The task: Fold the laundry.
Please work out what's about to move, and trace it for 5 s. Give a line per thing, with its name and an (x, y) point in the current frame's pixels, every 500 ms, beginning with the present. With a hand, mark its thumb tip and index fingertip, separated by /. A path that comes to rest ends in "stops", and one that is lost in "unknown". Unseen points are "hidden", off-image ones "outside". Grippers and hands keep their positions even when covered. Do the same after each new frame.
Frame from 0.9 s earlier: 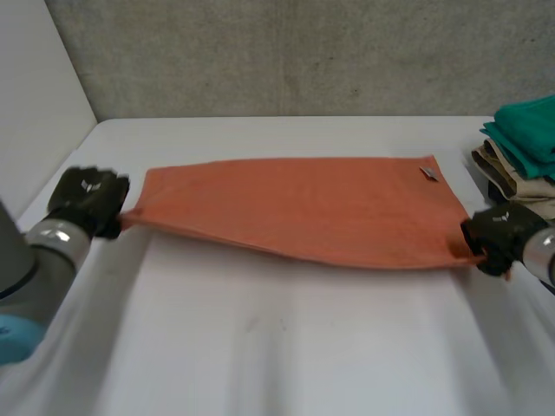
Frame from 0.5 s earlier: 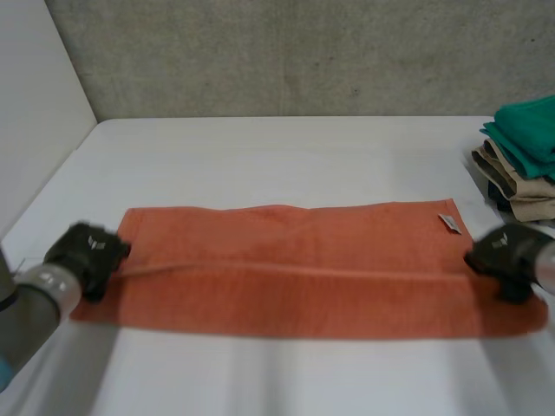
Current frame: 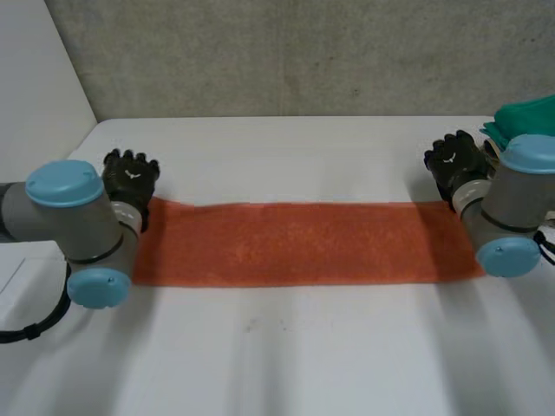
orange towel: (304, 244) (305, 244) (298, 248) (290, 252) (285, 256) (287, 257) (290, 257) (290, 258) (286, 258) (276, 270) (276, 273)
left robot hand: (144, 225)/(155, 167) (134, 247)/(148, 179) (135, 241)/(149, 171) (136, 235)/(150, 163) (147, 232)/(161, 159) (196, 238)/(213, 171) (245, 244)/(266, 183) (199, 235)/(212, 176) (178, 226)/(187, 146) (228, 235)/(244, 152) (241, 295)/(270, 222)
right robot hand: (453, 206)/(429, 159) (476, 275)/(452, 207) (392, 285)/(356, 222) (307, 295)/(261, 237) (252, 303)/(201, 250) (315, 303)/(280, 252) (378, 303)/(359, 254) (384, 292)/(371, 259) (276, 279)/(245, 239) (302, 256)/(278, 171) (316, 296)/(295, 230)

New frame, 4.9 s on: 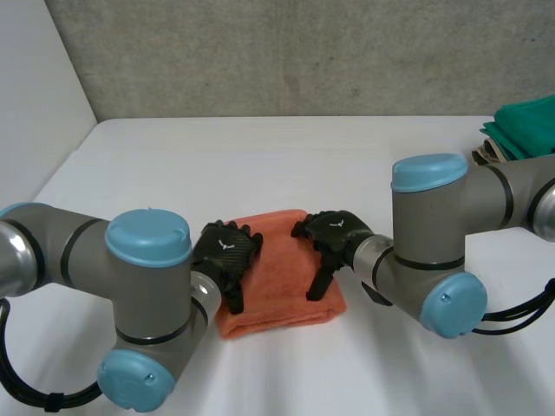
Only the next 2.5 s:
orange towel: (276, 273) (276, 271) (267, 264) (254, 245) (383, 111) (460, 30)
left robot hand: (236, 309)/(258, 238) (263, 242)/(318, 157) (270, 261)/(337, 173) (264, 256)/(334, 170) (253, 242)/(318, 152) (247, 233)/(308, 141)
right robot hand: (313, 296)/(296, 232) (326, 299)/(291, 221) (300, 319)/(272, 237) (279, 276)/(246, 241) outside outside

